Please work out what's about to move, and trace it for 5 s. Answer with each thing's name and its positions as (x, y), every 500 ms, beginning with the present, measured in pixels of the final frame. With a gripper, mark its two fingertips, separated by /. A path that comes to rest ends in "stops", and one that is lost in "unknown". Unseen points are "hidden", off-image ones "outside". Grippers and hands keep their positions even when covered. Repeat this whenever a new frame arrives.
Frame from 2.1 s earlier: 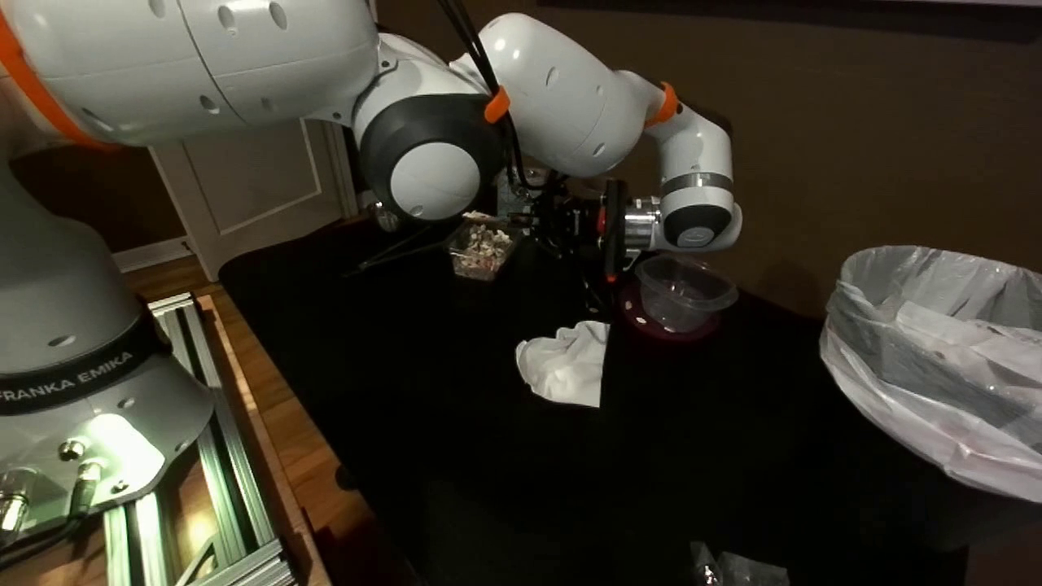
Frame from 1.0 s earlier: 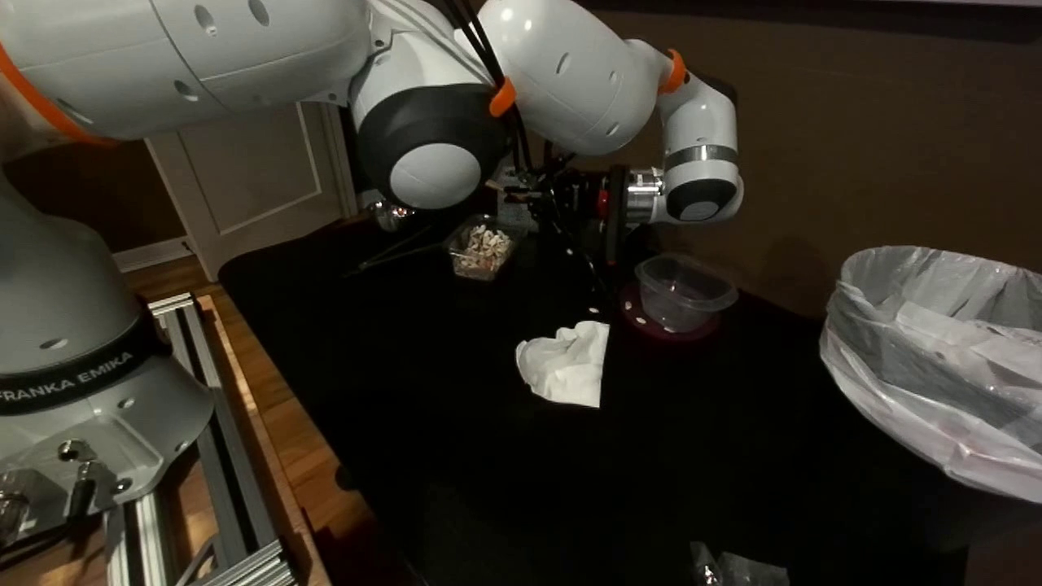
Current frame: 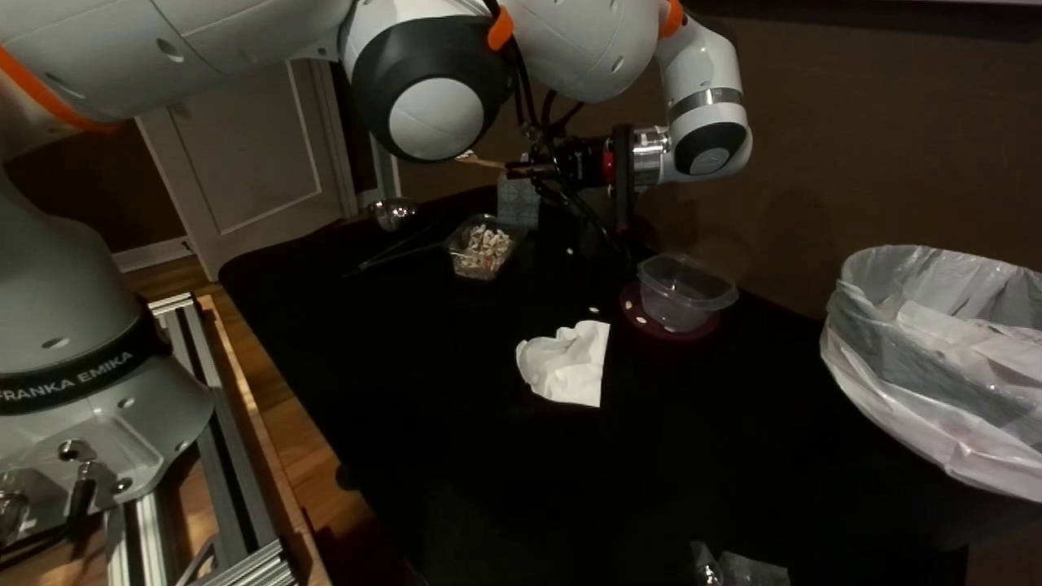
small wooden spoon: (492, 164) (491, 166) (488, 173) (479, 181) (444, 194) (408, 200) (403, 192) (410, 195) stops
gripper: (508, 178)/(507, 170) (508, 178)/(507, 170) (507, 178)/(506, 170) (495, 195)/(494, 187) (458, 210)/(457, 203) (427, 212)/(427, 205) (419, 205)/(418, 198) (418, 208)/(416, 201) (413, 209)/(411, 202) (407, 211)/(405, 204) (405, 210)/(402, 203)

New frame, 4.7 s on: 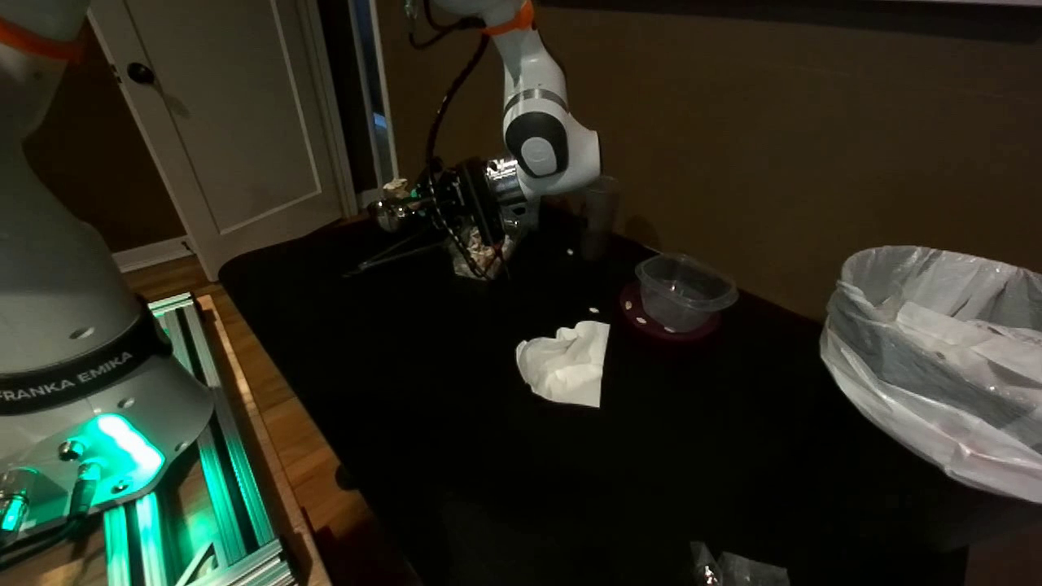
small wooden spoon: (409, 199) (409, 200) (412, 204) (411, 208) (409, 207) (416, 204) (424, 202) (439, 187) (476, 176) (488, 186) (482, 194)
gripper: (406, 210)/(404, 204) (405, 210)/(402, 203) (411, 216)/(407, 210) (411, 225)/(408, 220) (417, 231)/(412, 227) (427, 234)/(422, 231) (428, 231)/(423, 228) (421, 214)/(417, 210) (477, 192)/(473, 185) (480, 214)/(477, 208) (479, 220)/(476, 214)

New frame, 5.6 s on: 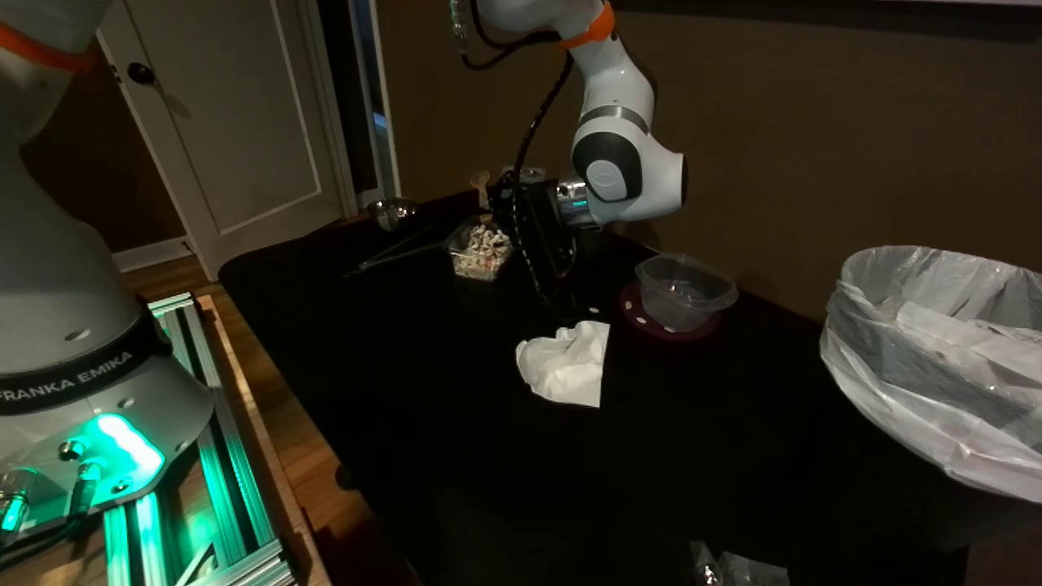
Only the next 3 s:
small wooden spoon: (484, 195) (483, 201) (481, 207) (483, 213) (492, 222) stops
gripper: (480, 220)/(477, 214) (480, 221)/(478, 215) (479, 231)/(475, 225) (481, 235)/(478, 230) (493, 246)/(489, 241) (491, 248)/(488, 243) (495, 254)/(481, 234)

